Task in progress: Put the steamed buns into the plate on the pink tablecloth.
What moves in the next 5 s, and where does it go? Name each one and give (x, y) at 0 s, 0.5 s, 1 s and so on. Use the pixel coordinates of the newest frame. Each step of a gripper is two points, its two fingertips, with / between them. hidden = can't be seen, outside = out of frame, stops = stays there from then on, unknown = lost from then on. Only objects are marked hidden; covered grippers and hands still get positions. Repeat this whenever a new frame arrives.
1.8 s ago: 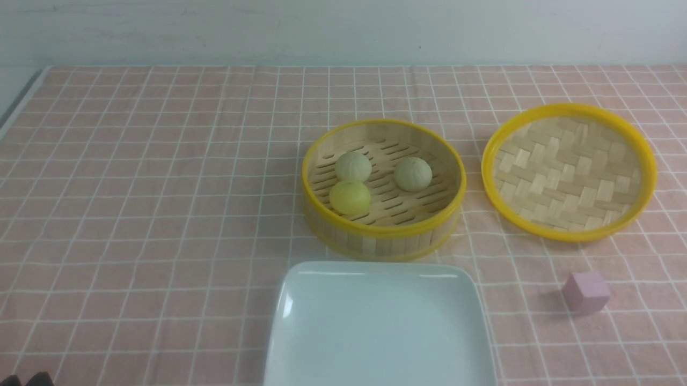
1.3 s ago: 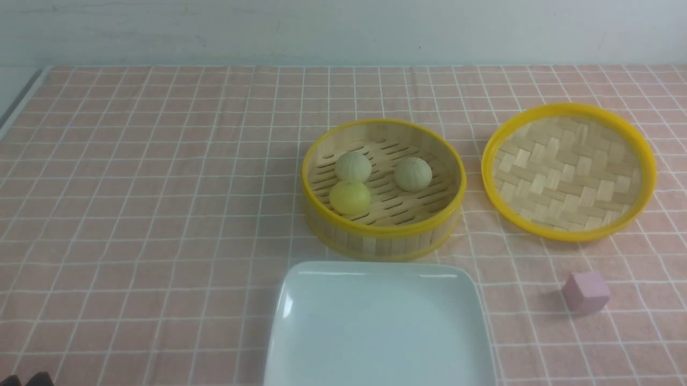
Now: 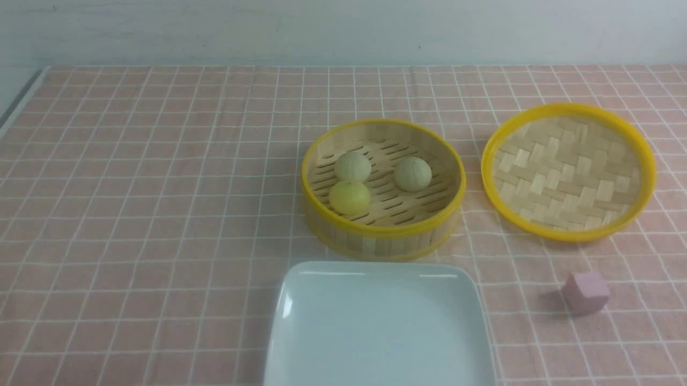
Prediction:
white steamed bun: (412, 174) (426, 181) (439, 188) (453, 195) (446, 287) (442, 340) stops
yellow steamed bun: (350, 197) (350, 197) (350, 197) (350, 197) (350, 197) (350, 197) (350, 197) (353, 187) (331, 265) (354, 337) (351, 345)
robot's left gripper: outside outside outside outside outside (191, 315)/(192, 315) (351, 202)/(368, 196) (358, 204)/(370, 202) (344, 251)/(346, 251) (357, 326)/(383, 328) (355, 156)/(356, 156)
robot's right gripper: outside (480, 220)/(502, 216) (402, 178)/(422, 174) (449, 193)/(451, 193) (428, 320)/(448, 311) (583, 292)/(583, 291) (634, 381)/(635, 380) (616, 364)/(618, 363) stops

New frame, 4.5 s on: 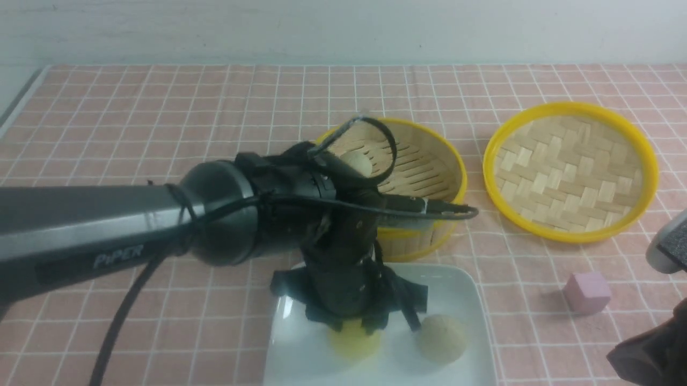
white steamed bun: (353, 167) (353, 167) (352, 172) (348, 115) (366, 292) stops
robot's left gripper: (357, 326)/(383, 328) (355, 156)/(356, 156) (354, 168)/(364, 166) (355, 110)/(357, 110) (381, 281)/(385, 281) (360, 272)/(399, 278) (356, 260)/(395, 267) (350, 260)/(389, 267) (347, 259)/(387, 265) (322, 238)/(347, 242) (178, 236)/(178, 236)
robot's right gripper: (614, 365)/(618, 361) (614, 366)/(618, 361) (613, 366)/(619, 361) (617, 368)/(623, 362) (618, 374)/(624, 368) outside outside outside outside outside outside

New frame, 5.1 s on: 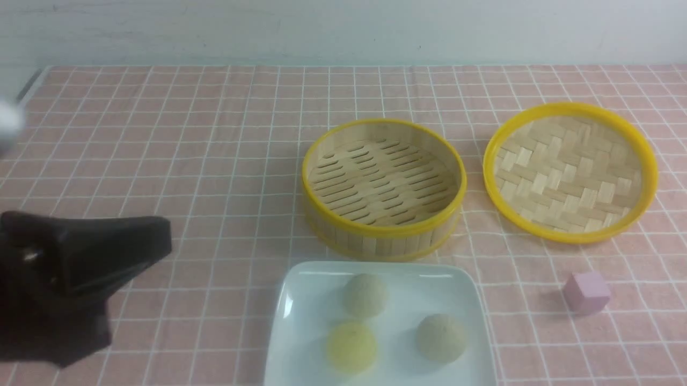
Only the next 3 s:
robot's left gripper: (164, 227)/(164, 227) (148, 266)/(150, 267) (117, 307)/(120, 307) outside/(4, 381) outside stops

